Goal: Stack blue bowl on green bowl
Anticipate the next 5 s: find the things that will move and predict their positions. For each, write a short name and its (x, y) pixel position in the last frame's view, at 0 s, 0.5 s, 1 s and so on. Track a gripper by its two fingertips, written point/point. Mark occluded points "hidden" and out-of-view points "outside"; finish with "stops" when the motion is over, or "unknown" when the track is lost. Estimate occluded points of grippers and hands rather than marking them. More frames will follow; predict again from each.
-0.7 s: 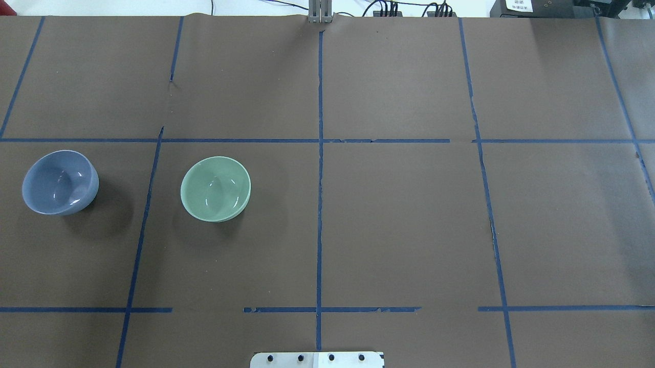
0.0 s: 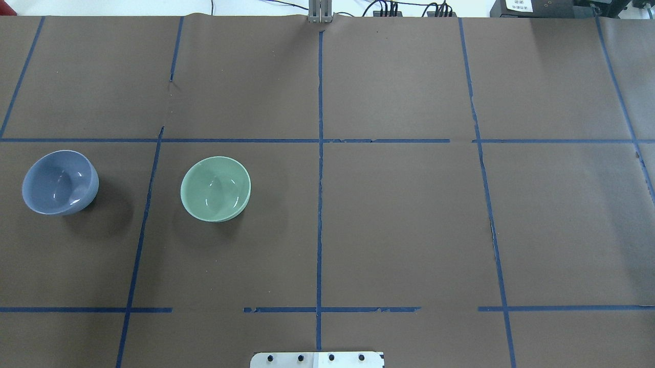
blue bowl: (60, 183) (60, 183) (60, 183) (60, 183) (60, 183) (66, 173) (73, 158) (112, 146) (179, 145) (210, 169) (217, 175)
robot's left gripper: outside outside outside outside/(38, 169) (15, 170)/(43, 170) (34, 174)/(36, 174) (40, 166)/(42, 166) (60, 138)/(62, 137) (149, 159)/(151, 158) (174, 182)/(176, 181) (181, 186)/(183, 185)

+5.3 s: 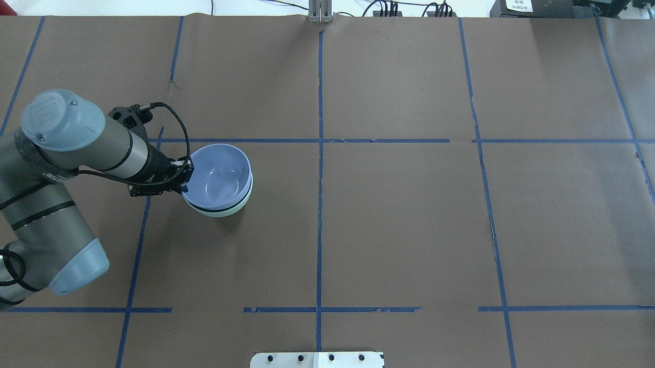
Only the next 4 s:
robot's left gripper: (182, 188)/(183, 187) (179, 189)/(181, 189) (169, 194)/(189, 186) (137, 192)/(177, 178) (15, 158)/(58, 157) outside outside outside outside

